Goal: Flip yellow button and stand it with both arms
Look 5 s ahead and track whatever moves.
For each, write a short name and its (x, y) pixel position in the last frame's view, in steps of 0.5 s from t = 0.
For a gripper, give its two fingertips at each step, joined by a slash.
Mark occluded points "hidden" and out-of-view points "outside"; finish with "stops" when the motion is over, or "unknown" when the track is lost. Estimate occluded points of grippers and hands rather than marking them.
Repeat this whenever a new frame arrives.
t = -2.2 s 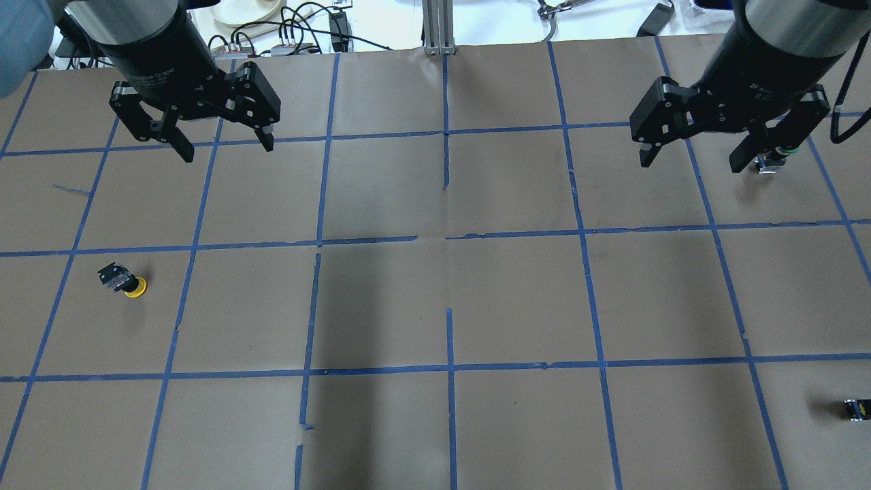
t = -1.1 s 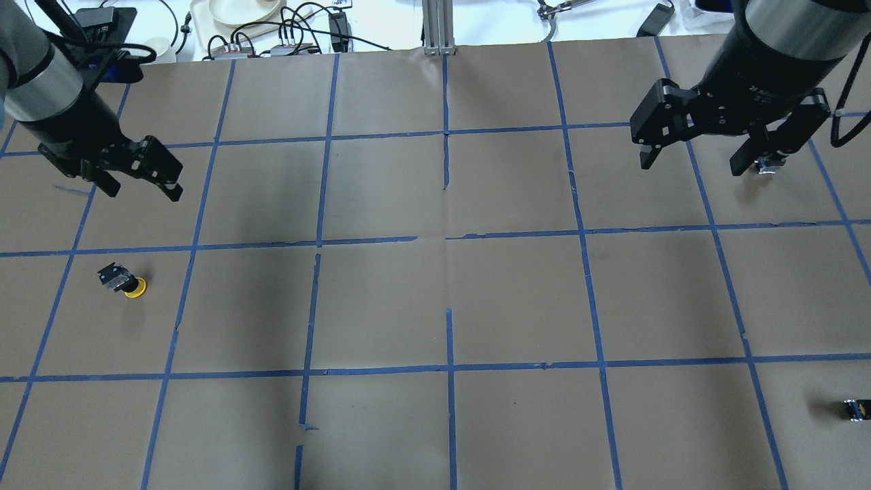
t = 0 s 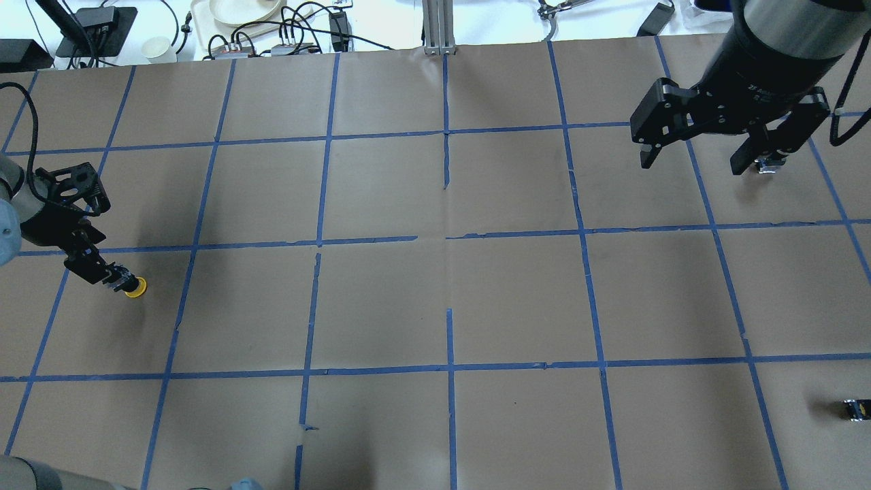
yellow push button: (122, 280) (122, 280) (122, 280) (129, 273) (185, 259) (261, 239) (340, 195) (406, 152) (433, 126) (444, 113) (445, 106)
robot's left gripper: (100, 241)/(115, 276) (106, 250)/(117, 287) (111, 262)/(120, 291) (115, 265)/(119, 279) (157, 255)/(163, 266) (264, 228)/(271, 226) (372, 177)/(377, 164) (415, 140)/(418, 124) (431, 128)/(433, 110) (432, 121)/(434, 103) (432, 116)/(434, 97)
robot's right gripper: (647, 163)/(730, 170) (650, 169)/(733, 175) (648, 171)/(731, 177) (646, 204)/(730, 210) (647, 213)/(730, 219) (604, 172)/(675, 205) (542, 103)/(586, 167) (518, 65)/(543, 144) (493, 44)/(508, 126) (476, 59)/(490, 139) (470, 69)/(482, 144)

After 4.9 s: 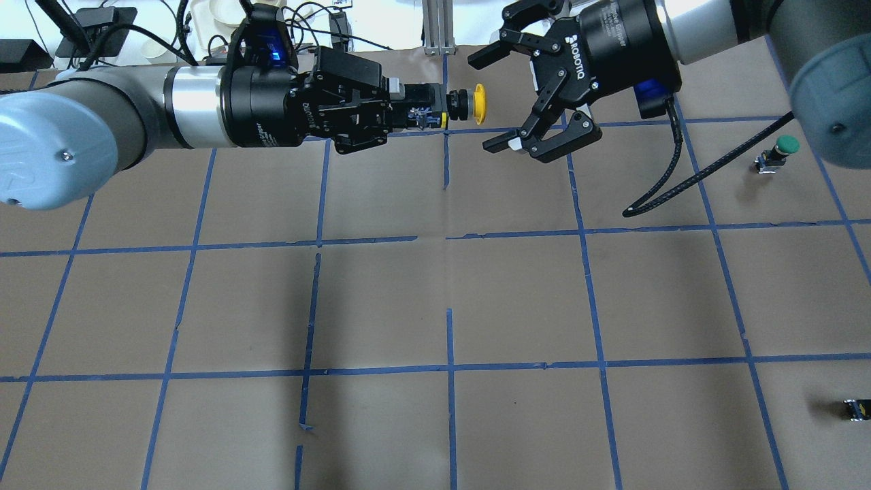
yellow push button: (445, 106) (445, 106) (445, 106) (445, 106) (459, 105) (507, 130) (631, 195) (723, 214) (774, 229) (812, 242) (817, 241)
robot's left gripper: (432, 116)/(434, 97) (432, 116)/(434, 97) (432, 116)/(434, 98) (431, 124)/(432, 97) (416, 137)/(419, 84) (383, 192)/(405, 153) (324, 218)/(365, 191) (276, 216)/(328, 196) (279, 210)/(338, 198) (285, 206)/(349, 199) (291, 188)/(357, 179)
robot's right gripper: (471, 70)/(483, 145) (467, 69)/(477, 139) (462, 90)/(466, 124) (462, 89)/(467, 123) (478, 85)/(483, 120) (534, 121)/(551, 150) (623, 178)/(650, 191) (714, 192)/(743, 200) (781, 213)/(810, 215) (811, 228)/(840, 227) (816, 226)/(844, 225)

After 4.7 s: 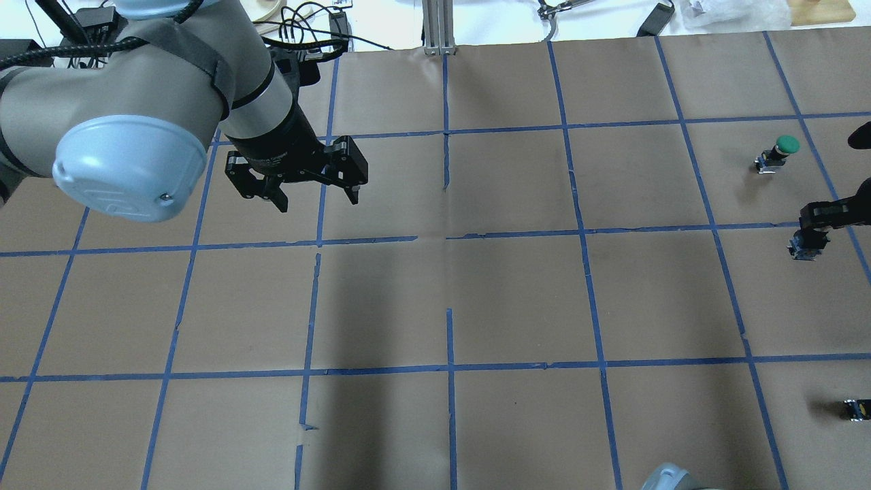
yellow push button: (812, 240) (821, 242) (822, 246) (816, 252) (813, 256) (812, 259) stops
robot's left gripper: (290, 202)/(354, 194) (292, 183)/(357, 175) (292, 182)/(357, 174) (291, 179)/(356, 172) (290, 175)/(355, 167) (274, 172)/(341, 163) (219, 173)/(289, 170) (197, 177)/(268, 177) (205, 167)/(274, 169) (205, 163)/(274, 165) (203, 159)/(272, 162)
robot's right gripper: (813, 224)/(841, 223) (823, 227)/(850, 225) (825, 235)/(851, 233) (818, 244)/(843, 242) (816, 247)/(840, 246) (815, 248)/(840, 247) (812, 251)/(836, 249) (807, 254)/(847, 253) (818, 254)/outside (845, 206)/outside (767, 158)/(841, 166)

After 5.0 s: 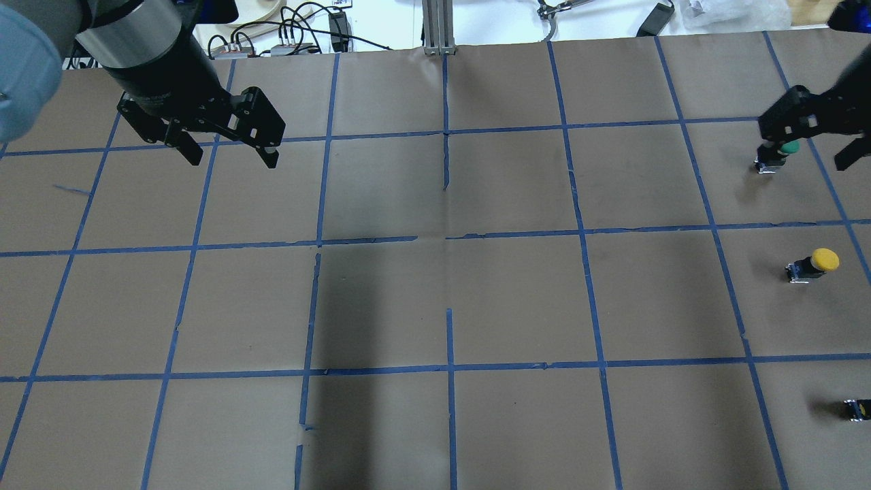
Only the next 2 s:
robot's right gripper: (761, 157)/(835, 165) (645, 182)/(727, 190) (622, 191)/(704, 195) (636, 175)/(718, 180) (640, 175)/(722, 182)

